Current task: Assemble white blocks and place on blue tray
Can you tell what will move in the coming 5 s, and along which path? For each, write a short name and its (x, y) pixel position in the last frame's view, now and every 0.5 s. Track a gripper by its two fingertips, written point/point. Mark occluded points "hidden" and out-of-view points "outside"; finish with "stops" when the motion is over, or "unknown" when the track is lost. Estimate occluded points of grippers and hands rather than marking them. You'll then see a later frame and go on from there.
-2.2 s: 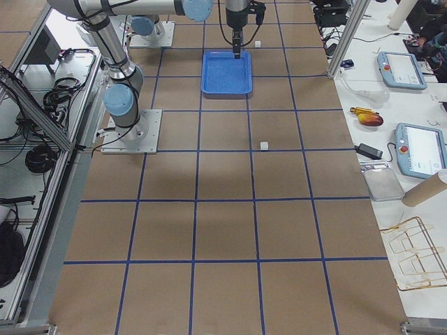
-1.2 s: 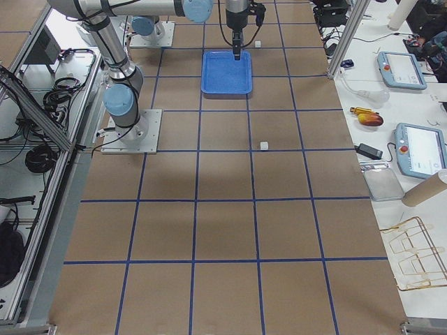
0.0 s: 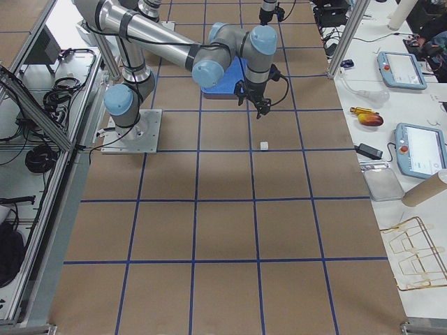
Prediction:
small white block: (264, 146) (264, 146) (264, 146) (264, 146) hidden hidden hidden (263, 138) (255, 122) (243, 100) (231, 79)
small white block: hidden hidden hidden (258, 42) (248, 53) (238, 63) (229, 72) (228, 76) hidden hidden hidden
left gripper: (258, 118)/(240, 105) (264, 127)/(245, 118) (270, 137)/(250, 130) (275, 145)/(254, 142) (273, 146)/(256, 143) (270, 146)/(258, 144) (268, 146)/(260, 144) (268, 141)/(259, 140) (259, 123)/(251, 122) (248, 101)/(239, 100) (235, 80)/(227, 79)
right gripper: (263, 34)/(263, 29) (262, 37)/(262, 32) (261, 40)/(261, 36) (259, 44)/(259, 40) (248, 55)/(248, 51) (238, 65)/(238, 61) (229, 74)/(229, 70) (229, 77)/(229, 73) (236, 66)/(236, 61) (243, 45)/(243, 40) (244, 14)/(244, 9)

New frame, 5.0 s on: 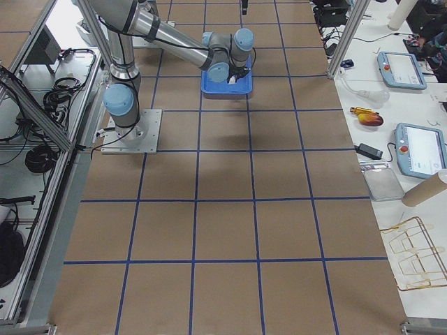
left gripper: (236, 81)/(228, 80) (234, 75)/(225, 74) (233, 74)/(225, 73) (233, 75)/(225, 74) (233, 76)/(224, 75) (232, 75)/(223, 75) (232, 75)/(223, 74) (233, 75)/(223, 74) (237, 74)/(221, 73) (242, 72)/(222, 70) (248, 65)/(227, 62)

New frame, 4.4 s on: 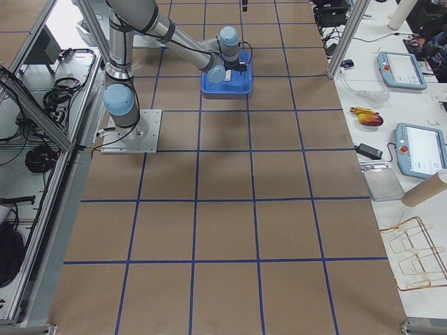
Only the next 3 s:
left gripper: (241, 74)/(220, 72) (247, 67)/(226, 64) (252, 60)/(232, 57) (257, 54)/(237, 49) (250, 56)/(235, 47) (243, 57)/(232, 45) (246, 56)/(242, 49)

